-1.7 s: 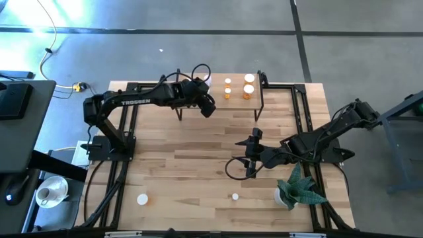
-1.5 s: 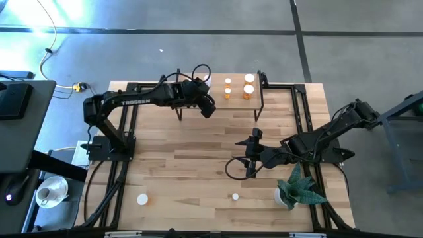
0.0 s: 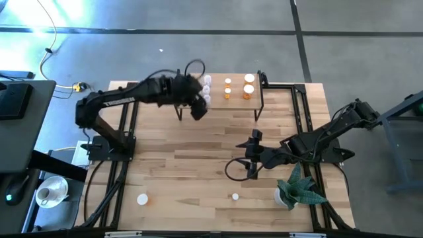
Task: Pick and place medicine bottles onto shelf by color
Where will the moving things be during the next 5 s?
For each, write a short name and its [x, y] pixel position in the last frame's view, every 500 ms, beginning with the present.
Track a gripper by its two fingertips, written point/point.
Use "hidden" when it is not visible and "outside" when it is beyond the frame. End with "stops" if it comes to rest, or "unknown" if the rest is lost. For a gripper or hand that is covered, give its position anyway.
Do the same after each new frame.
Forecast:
small orange medicine bottle: [235, 197] [235, 197] [235, 197] hidden hidden hidden hidden hidden [231, 163] [236, 126] [238, 86]
robot's left gripper: [197, 93]/[203, 101] [186, 122]/[191, 130] [192, 140]/[194, 149] [192, 154]/[192, 164] stops
robot's right gripper: [234, 159]/[236, 147] [235, 161]/[237, 150] [240, 184]/[237, 173] [238, 200]/[234, 189] [237, 203]/[233, 192] [236, 202]/[233, 193] [236, 202]/[232, 194] [235, 201]/[233, 195] [231, 189]/[228, 183] [230, 121]/[231, 115] [237, 86]/[241, 82]

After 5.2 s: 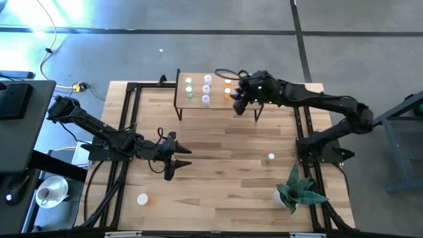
robot's right gripper: [230, 95]/[233, 92] [226, 102]/[228, 98] [227, 102]/[229, 98] [225, 101]/[228, 97] [226, 101]/[229, 97] [226, 101]/[229, 97] [226, 100]/[229, 96] [225, 100]/[230, 94] [225, 100]/[230, 94] [229, 106]/[233, 99] [240, 141]/[240, 132]

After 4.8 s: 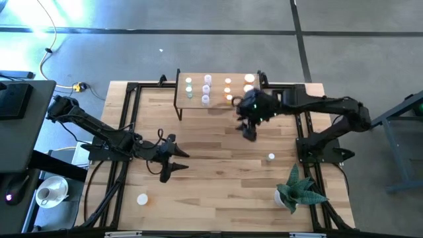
robot's right gripper: [236, 128]/[238, 121] [247, 152]/[248, 143] [259, 148]/[262, 140] [267, 155]/[271, 148] [269, 157]/[273, 150] [268, 159]/[273, 153] [268, 159]/[273, 153] [269, 160]/[274, 154] [270, 160]/[274, 155] [262, 164]/[264, 160] [246, 165]/[248, 161]

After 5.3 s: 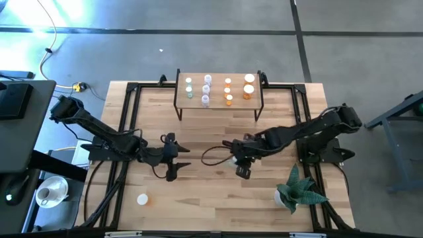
small green medicine bottle: [234, 161] [224, 161] [215, 160] [212, 160] [211, 160] [209, 159] [209, 158] [211, 154] [212, 152] stops
robot's left gripper: [190, 152]/[191, 163] [202, 151]/[203, 162] [209, 155]/[208, 166] [209, 156]/[209, 167] [209, 157]/[209, 166] [209, 159]/[209, 163] [209, 159]/[209, 163] [212, 155]/[211, 159] stops
robot's right gripper: [236, 163]/[237, 158] [223, 158]/[223, 153] [216, 162]/[216, 158] [212, 162]/[212, 158] [212, 163]/[212, 158] [211, 160]/[211, 155] [211, 160]/[210, 151] [221, 157]/[219, 147] [233, 158]/[232, 149] [219, 158]/[218, 149] [218, 154]/[218, 145]

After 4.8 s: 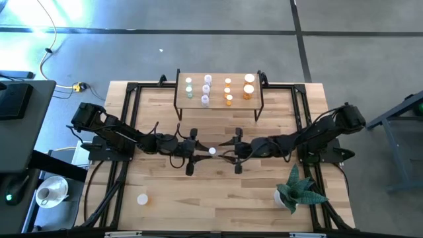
small green medicine bottle: [212, 151] [212, 150] [212, 149] [212, 148] [212, 149] [211, 150] [204, 154] [198, 155] stops
robot's left gripper: [213, 152]/[212, 157] [213, 151]/[213, 156] [214, 151]/[213, 156] [214, 149]/[214, 154] [213, 149]/[213, 155] [206, 146]/[206, 156] [198, 147]/[197, 157] [198, 150]/[197, 160] stops
robot's right gripper: [218, 155]/[218, 146] [214, 156]/[214, 146] [209, 154]/[210, 144] [209, 151]/[210, 146] [209, 151]/[210, 147] [213, 155]/[214, 151] [204, 157]/[205, 154] [198, 159]/[198, 155] stops

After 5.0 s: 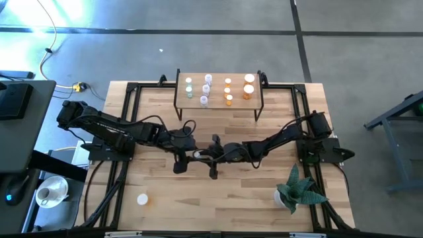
small green medicine bottle: [197, 155] [197, 157] [197, 155] [196, 155] [194, 150] [192, 128] [188, 97] [188, 92] [189, 92] hidden hidden
robot's left gripper: [199, 151]/[198, 160] [198, 151]/[198, 160] [198, 153]/[198, 158] [198, 153]/[198, 158] [196, 149]/[196, 154] [196, 127]/[196, 132] [187, 97]/[190, 101] stops
robot's right gripper: [196, 159]/[196, 156] [196, 160]/[196, 157] [196, 159]/[196, 156] [196, 160]/[197, 153] [200, 162]/[201, 154] [206, 160]/[207, 152] [208, 160]/[209, 152] [208, 160]/[209, 152] [211, 158]/[212, 150] [230, 143]/[231, 135] [244, 137]/[245, 129]

